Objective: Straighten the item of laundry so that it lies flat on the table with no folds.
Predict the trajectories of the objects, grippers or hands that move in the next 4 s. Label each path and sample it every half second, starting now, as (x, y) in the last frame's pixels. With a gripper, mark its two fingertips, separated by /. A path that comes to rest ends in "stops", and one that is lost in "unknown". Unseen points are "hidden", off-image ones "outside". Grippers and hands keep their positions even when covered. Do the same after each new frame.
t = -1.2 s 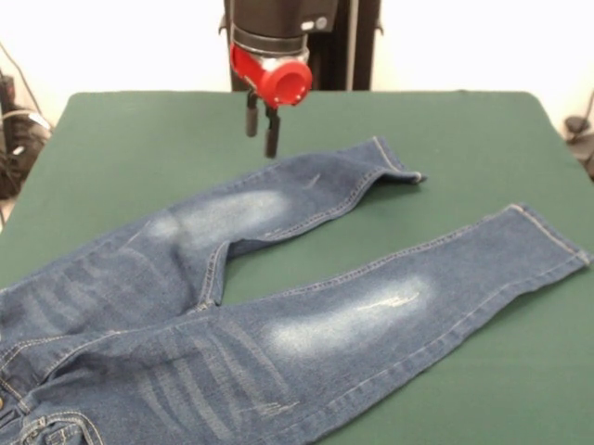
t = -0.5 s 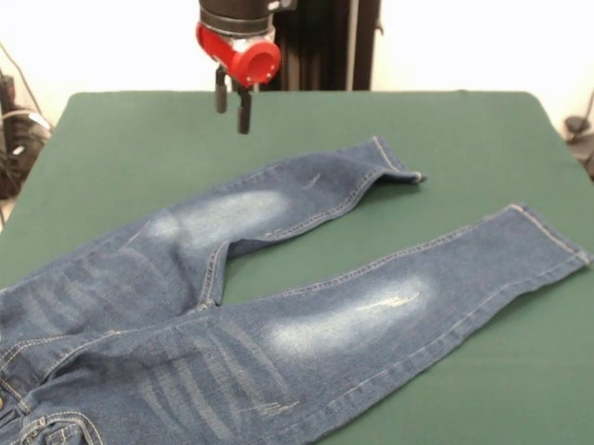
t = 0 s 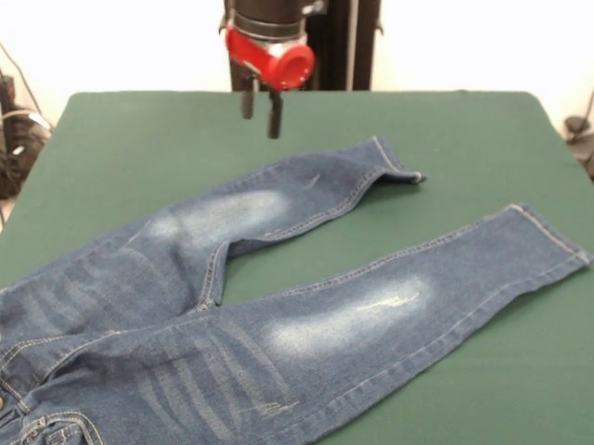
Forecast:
gripper: (277, 137)/(258, 123) (339, 149)/(317, 136) (370, 164)/(348, 151) (385, 163)/(361, 151) (377, 159)/(351, 150) (376, 161)/(351, 153) (371, 162)/(364, 160) stops

